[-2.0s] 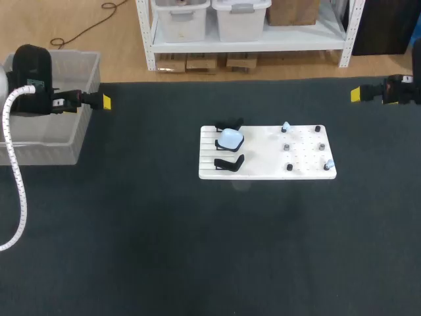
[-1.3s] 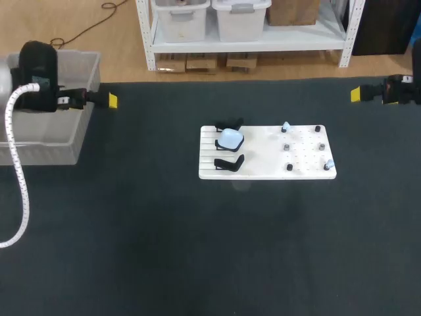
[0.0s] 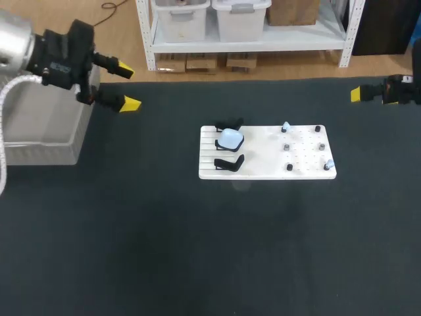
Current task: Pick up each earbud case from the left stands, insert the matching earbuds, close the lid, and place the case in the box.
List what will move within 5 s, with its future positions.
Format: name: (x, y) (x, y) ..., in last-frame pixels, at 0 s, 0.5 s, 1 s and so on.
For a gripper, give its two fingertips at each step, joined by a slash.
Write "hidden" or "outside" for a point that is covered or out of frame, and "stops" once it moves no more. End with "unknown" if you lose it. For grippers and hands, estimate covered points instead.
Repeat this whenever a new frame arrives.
robot's left gripper: (132, 75)/(137, 104) (153, 86)/(151, 112) (174, 101)/(170, 127) (190, 111)/(186, 137) (211, 118)/(208, 144) (216, 123)/(213, 148) (222, 125)/(219, 150) (226, 129)/(224, 150) (228, 132)/(226, 149) (229, 132)/(228, 148) (230, 137)/(230, 143)

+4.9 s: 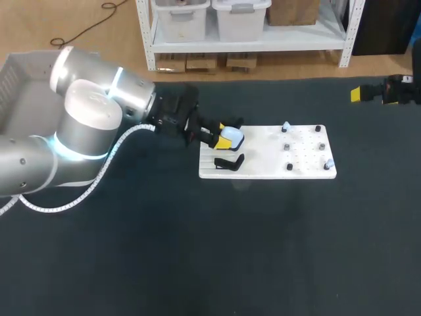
light blue earbud case: (232, 137) (229, 127) (218, 113) (219, 113) (220, 114) (219, 117) (217, 120) (216, 123) stops
robot's left gripper: (230, 136)/(230, 144) (228, 127)/(227, 133) (219, 113)/(218, 120) (217, 114)/(217, 121) (221, 113)/(220, 121) (223, 118)/(223, 126) (218, 123)/(218, 130) stops
robot's right gripper: (353, 98)/(383, 100) (353, 98)/(383, 100) (353, 98)/(383, 100) (353, 98)/(383, 100) (353, 98)/(383, 100) (342, 105)/(370, 104) (303, 119)/(332, 110) (267, 132)/(296, 119) (240, 138)/(268, 123) (227, 136)/(255, 121) (222, 132)/(250, 119)

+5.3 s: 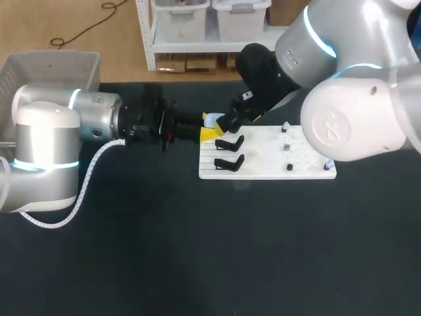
robot's right gripper: (220, 132)/(249, 119) (221, 128)/(250, 116) (222, 111)/(251, 99) (256, 104)/(287, 86) (299, 134)/(332, 113) (316, 152)/(352, 135) (320, 165)/(346, 154) (325, 169)/(341, 162) (326, 168)/(339, 163) stops

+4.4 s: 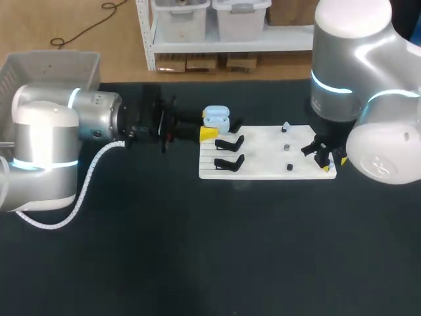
light blue earbud case: (216, 120) (216, 120) (216, 120) (216, 120) (218, 122) (219, 124) (220, 126) (221, 125) (224, 125) (228, 130) (228, 130)
light blue earbud: (330, 164) (329, 159) (328, 154) (327, 149) (304, 138) (281, 126) (259, 114) (256, 114) (249, 115) (243, 120) (240, 121)
robot's left gripper: (218, 122)/(218, 130) (218, 122)/(218, 130) (218, 122)/(218, 130) (218, 122)/(218, 130) (218, 122)/(218, 130) (220, 126)/(219, 134) (222, 128)/(222, 136) (222, 127)/(222, 136) (227, 128)/(227, 136) (230, 131)/(229, 140) (230, 131)/(229, 140)
robot's right gripper: (327, 168)/(338, 163) (328, 169)/(336, 164) (330, 168)/(336, 165) (324, 154)/(331, 152) (288, 124)/(296, 121) (263, 120)/(270, 117) (257, 119)/(265, 116) (255, 122)/(263, 119) (248, 118)/(257, 118) (241, 123)/(249, 123) (239, 122)/(247, 123)

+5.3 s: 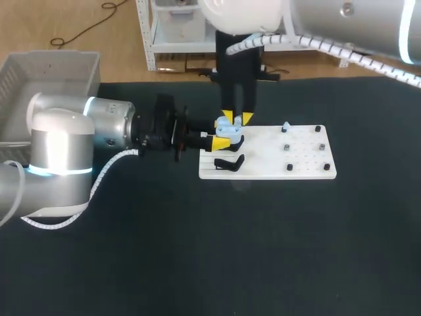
light blue earbud: (237, 122) (235, 124) (234, 124) (234, 125) (234, 126) (234, 130) stops
robot's right gripper: (236, 124)/(244, 124) (234, 126)/(241, 127) (232, 126)/(240, 127) (231, 127)/(239, 128) (233, 128)/(240, 129) (230, 130)/(242, 131) (220, 117)/(244, 120) (250, 100)/(270, 102) (275, 106)/(295, 110) (283, 114)/(302, 120) (283, 121)/(298, 126)

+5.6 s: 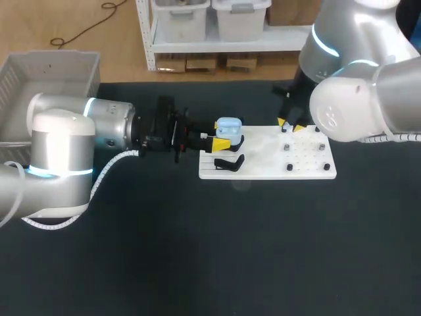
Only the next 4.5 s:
light blue earbud: (286, 126) (286, 126) (286, 125) (286, 123) (283, 110) (267, 103) (244, 109) (234, 120) (230, 123) (227, 120)
robot's right gripper: (284, 126)/(294, 130) (284, 127)/(294, 131) (283, 127)/(291, 130) (284, 126)/(291, 128) (284, 109)/(291, 112) (268, 97)/(275, 99) (239, 109)/(247, 110) (230, 122)/(238, 122) (227, 124)/(234, 124) (223, 120)/(230, 119)

